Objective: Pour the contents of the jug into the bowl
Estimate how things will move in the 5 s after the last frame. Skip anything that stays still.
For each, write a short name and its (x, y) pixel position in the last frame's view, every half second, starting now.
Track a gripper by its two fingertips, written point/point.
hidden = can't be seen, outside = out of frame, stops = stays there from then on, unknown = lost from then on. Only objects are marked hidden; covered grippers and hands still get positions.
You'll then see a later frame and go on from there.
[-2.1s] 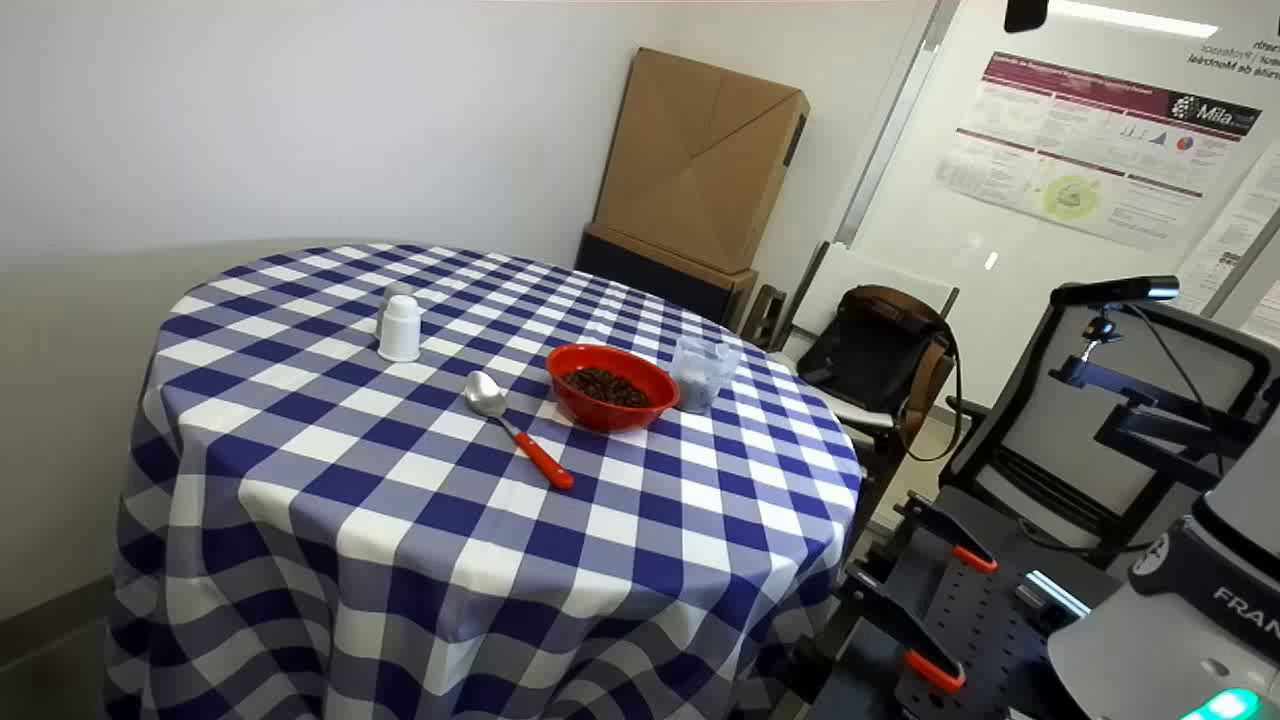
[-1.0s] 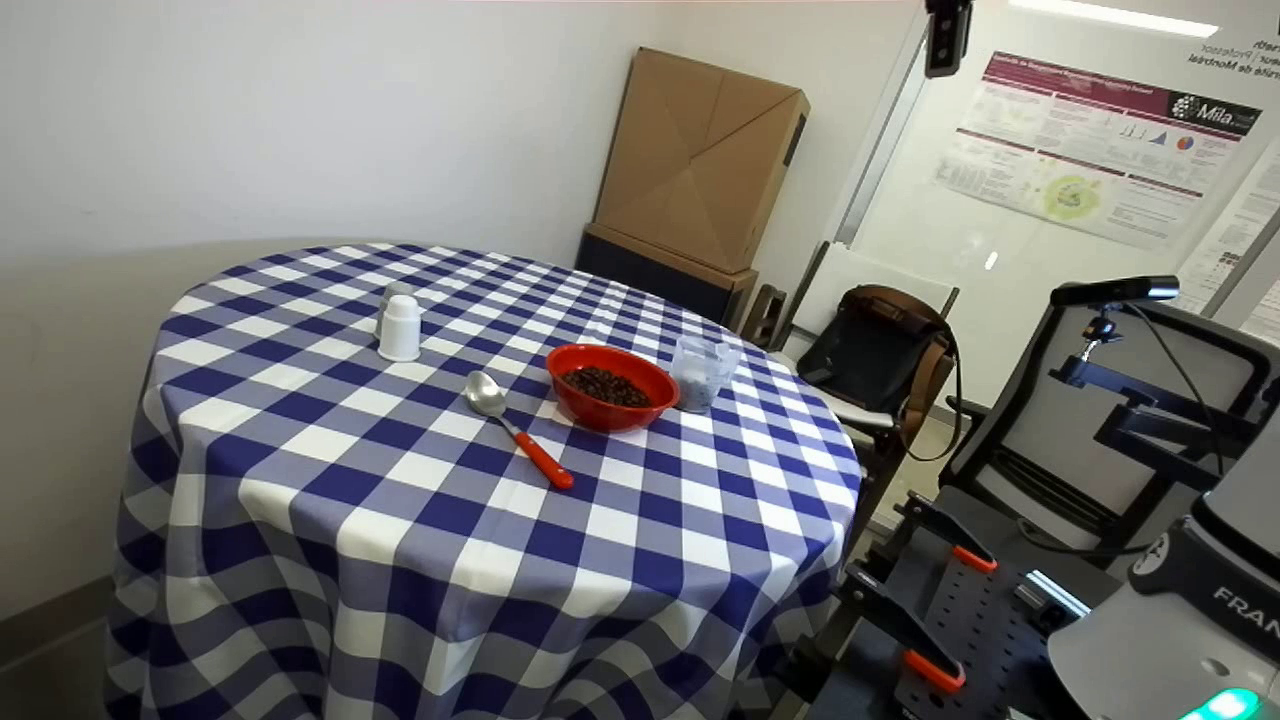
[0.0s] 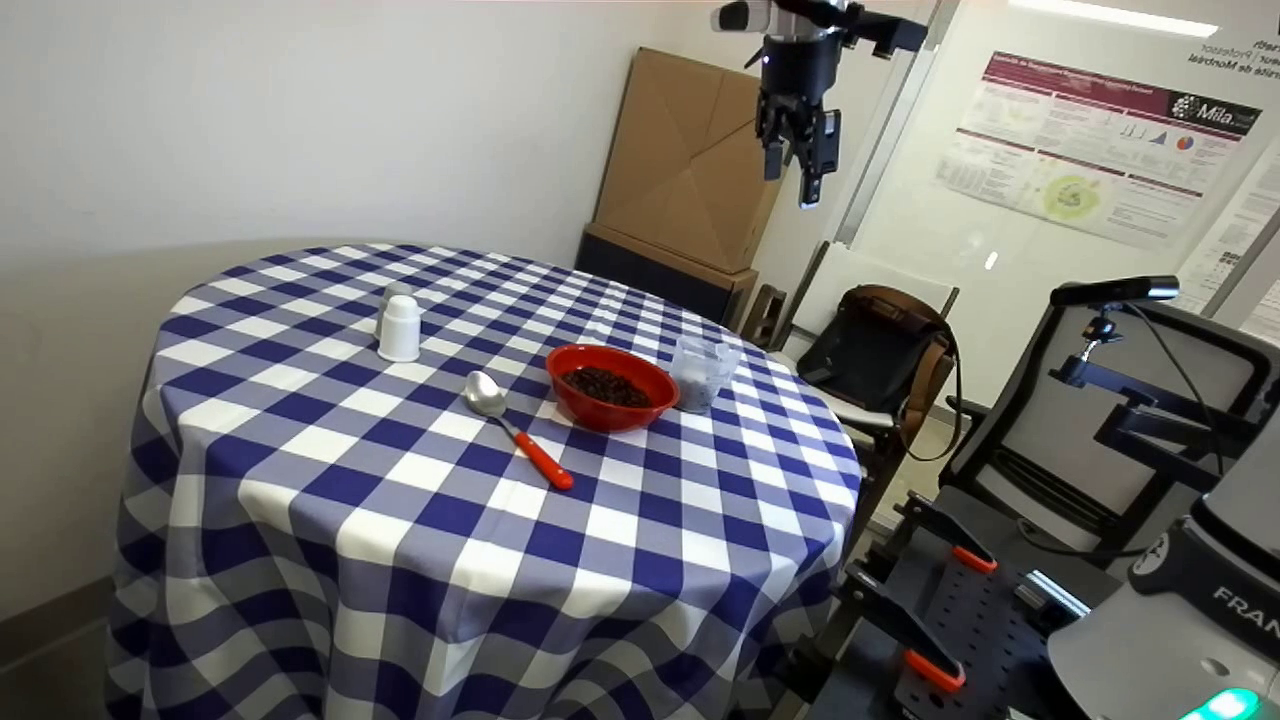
gripper: (772, 177)/(805, 204) (773, 236)/(814, 256) (758, 272)/(799, 288) (734, 297)/(772, 313) (716, 313)/(752, 329) (704, 323)/(742, 336) (704, 329)/(744, 341) (698, 343)/(740, 355) (690, 351)/(733, 364) (699, 364)/(723, 371) (700, 366)/(704, 367)

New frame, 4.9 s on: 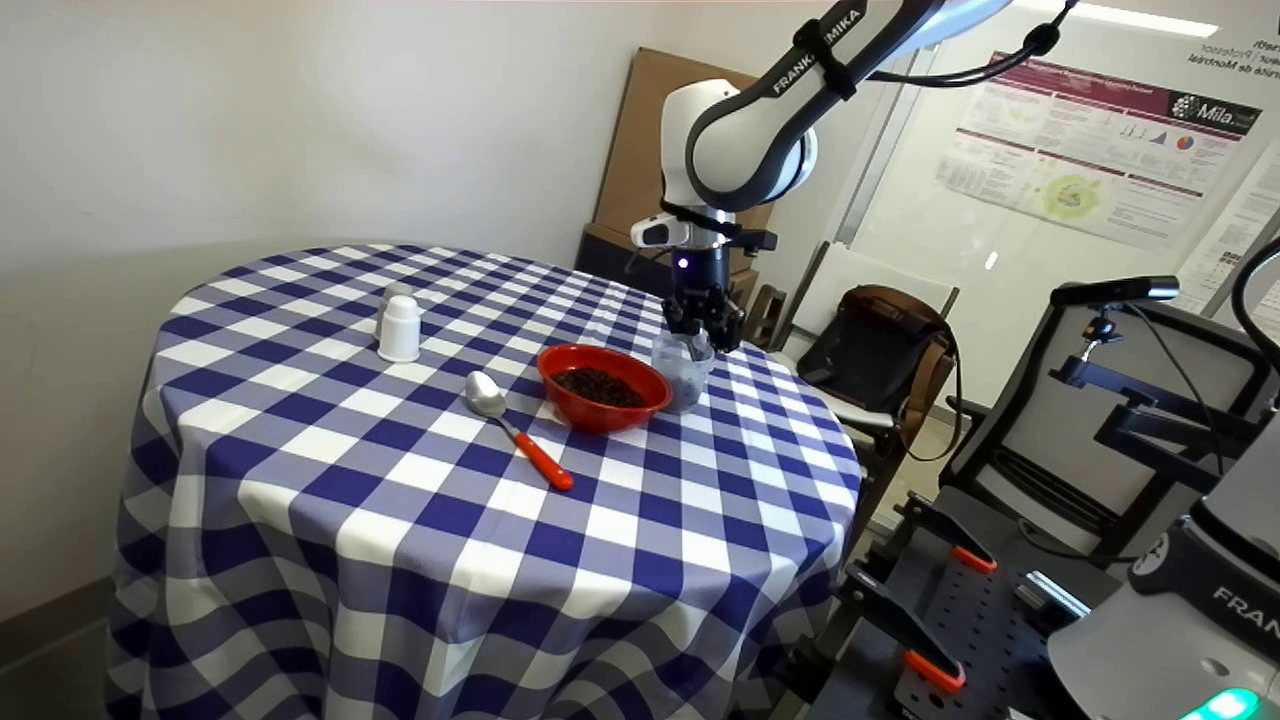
clear plastic measuring jug: (682, 370) (681, 372) (684, 372) (687, 374) (690, 376) (690, 369) (688, 321) (685, 291) hidden hidden hidden
gripper: (701, 367)/(706, 368) (699, 367)/(711, 370) (692, 363)/(733, 372) (699, 364)/(734, 372) (711, 367)/(726, 371) (712, 363)/(726, 367) (715, 309)/(729, 314) (718, 265)/(733, 270) (707, 230)/(722, 236) (691, 213)/(708, 220) (679, 198)/(696, 207)

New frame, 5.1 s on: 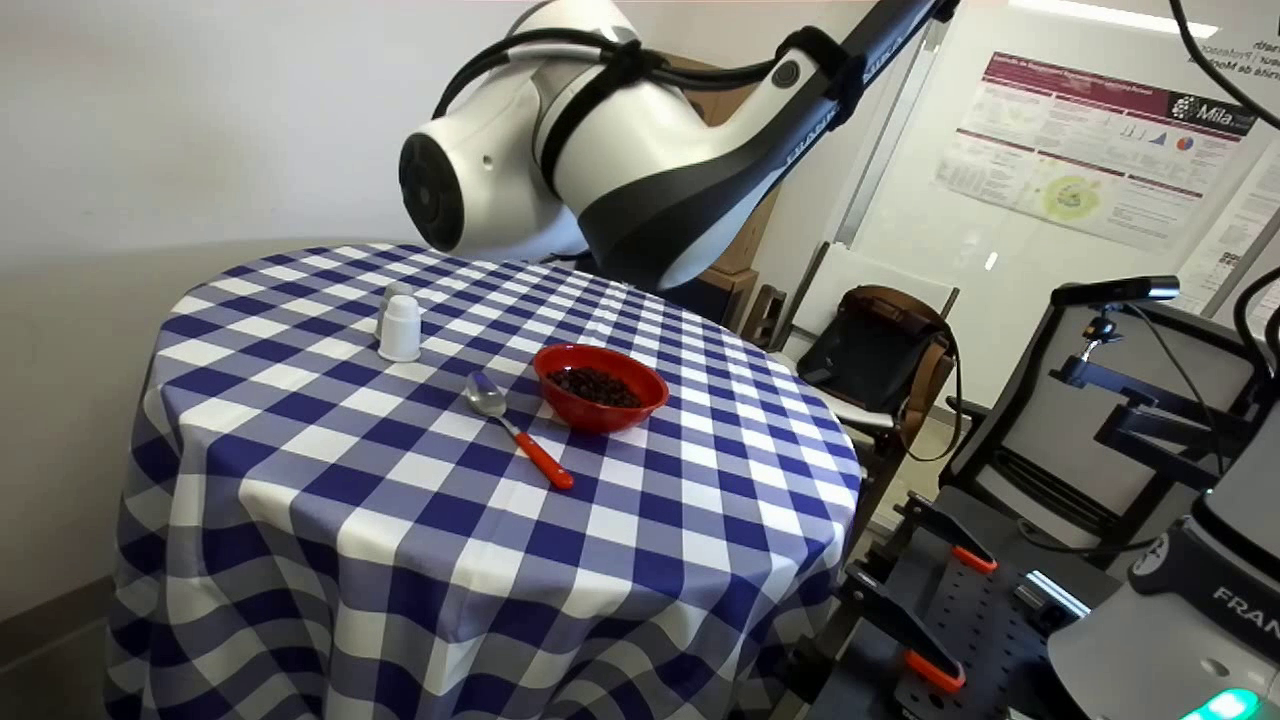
clear plastic measuring jug: hidden (668, 223) (666, 214) (667, 207) (668, 200) (671, 204) (678, 222) (690, 221) (696, 232) (682, 271) (677, 303)
gripper: (678, 195)/(695, 204) (671, 181)/(689, 192) (666, 182)/(685, 193) (668, 176)/(687, 188) (669, 165)/(689, 177) (674, 164)/(694, 176) (686, 187)/(704, 199) (708, 173)/(722, 182) (729, 190)/(741, 196) (716, 244)/(727, 249) (701, 303)/(711, 308)

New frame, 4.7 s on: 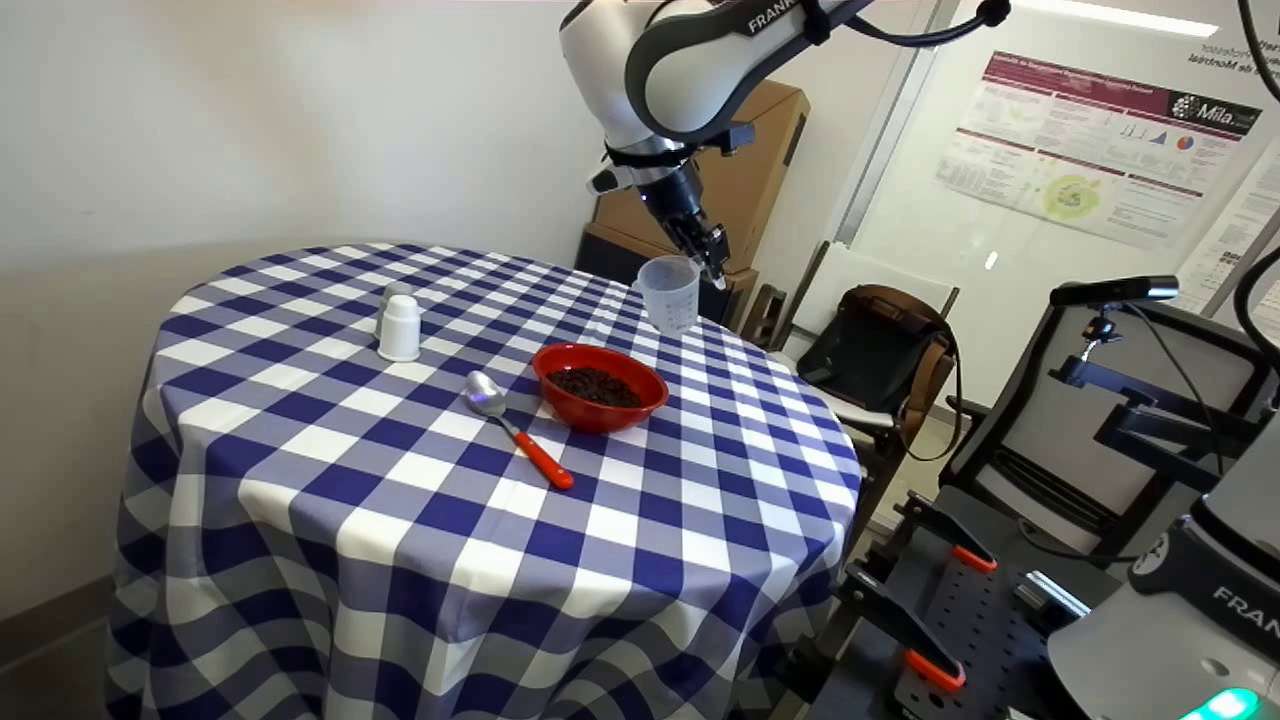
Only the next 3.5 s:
clear plastic measuring jug: (672, 292) (680, 313) (689, 333) (702, 345) (717, 355) (726, 364) stops
gripper: (707, 272)/(717, 277) (700, 325)/(708, 330) (723, 340)/(732, 343) (752, 342)/(759, 345) (761, 356)/(769, 360) (758, 364)/(770, 371) (759, 321)/(779, 334) (792, 234)/(792, 238)

